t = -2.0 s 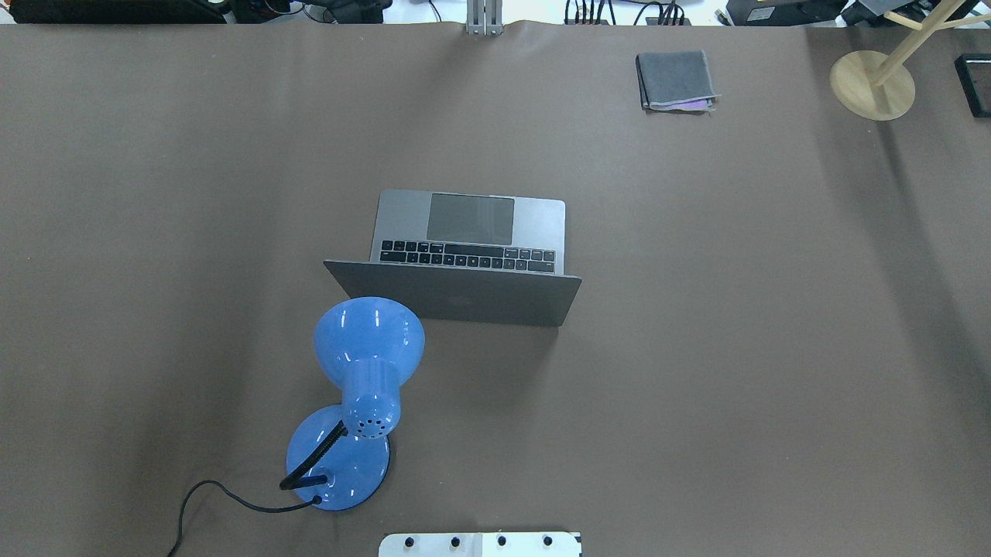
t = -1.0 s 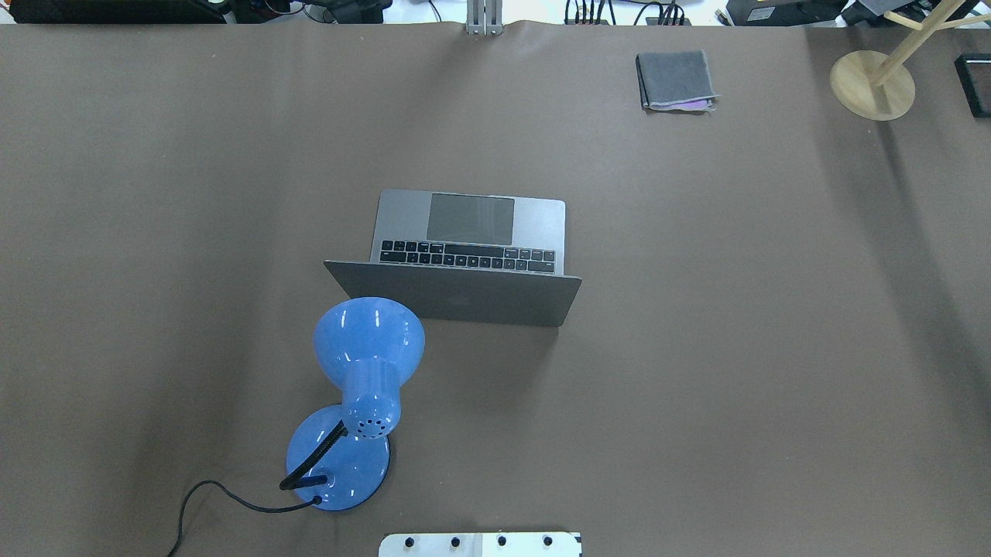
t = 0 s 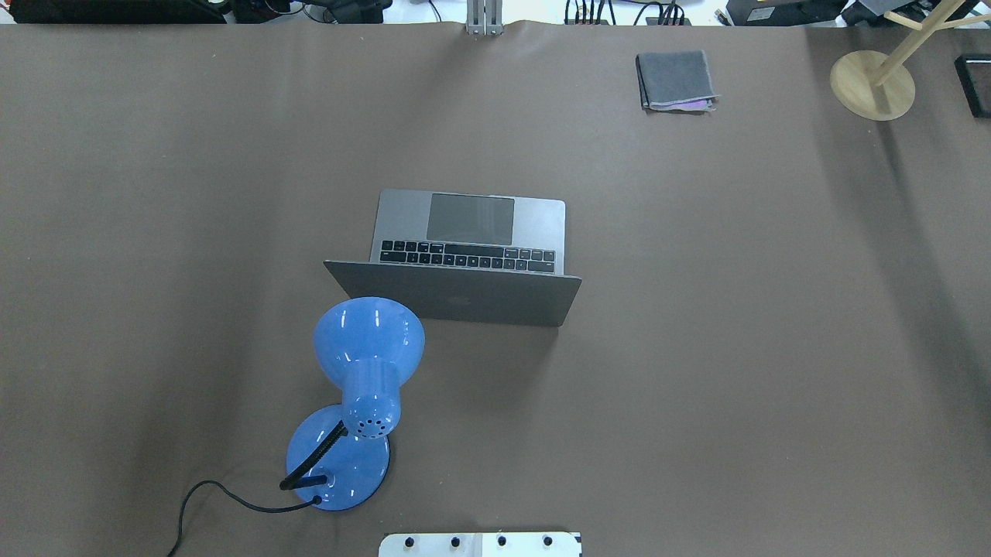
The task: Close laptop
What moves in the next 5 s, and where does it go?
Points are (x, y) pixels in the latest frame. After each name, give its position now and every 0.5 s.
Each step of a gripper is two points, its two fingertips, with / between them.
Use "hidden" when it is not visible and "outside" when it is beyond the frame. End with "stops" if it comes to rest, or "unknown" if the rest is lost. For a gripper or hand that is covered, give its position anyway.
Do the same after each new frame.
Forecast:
robot's left gripper: outside outside outside outside outside/(36, 138) (166, 190)/(207, 183) (216, 213)/(216, 213) (252, 253)/(252, 253) (307, 295)/(307, 295) (333, 320)/(333, 320) (351, 323)/(351, 323)
robot's right gripper: outside outside outside outside (891, 124)/(941, 128) (793, 183)/(835, 192) (747, 303)/(747, 303) (680, 371)/(680, 371) (604, 400)/(604, 400) (558, 393)/(558, 393) (543, 340)/(543, 340)

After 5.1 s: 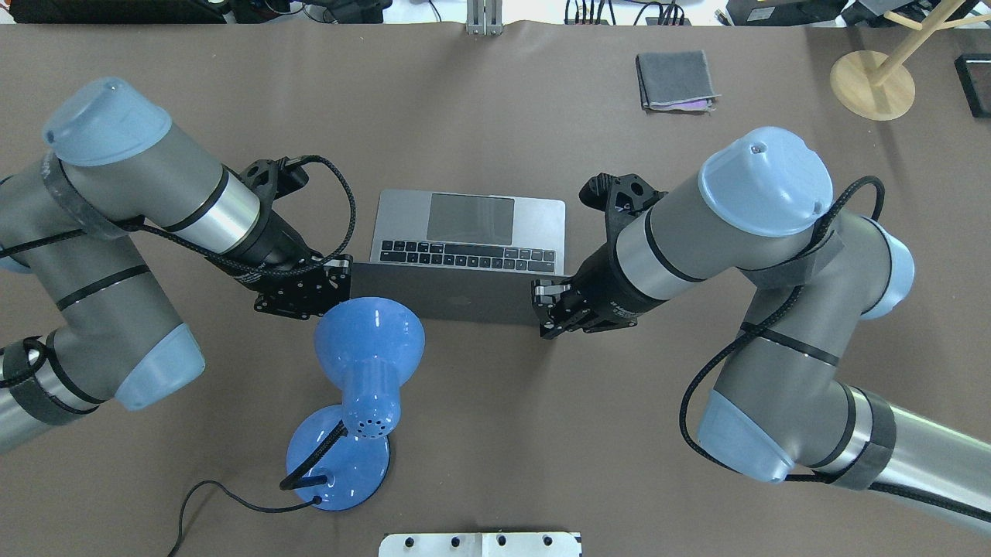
robot's left gripper: (352, 323)/(352, 323) (369, 310)/(369, 310) (388, 271)/(388, 271) (392, 225)/(392, 225) (395, 205)/(395, 205) (401, 216)/(401, 216) (409, 214)/(409, 214) (393, 162)/(394, 161) (222, 94)/(256, 83) outside/(24, 134) outside
robot's right gripper: (544, 333)/(544, 333) (541, 294)/(541, 294) (539, 266)/(539, 266) (533, 237)/(533, 237) (529, 214)/(529, 214) (534, 210)/(534, 210) (528, 204)/(528, 204) (549, 163)/(555, 165) (686, 98)/(730, 106) (889, 123)/(945, 108) outside

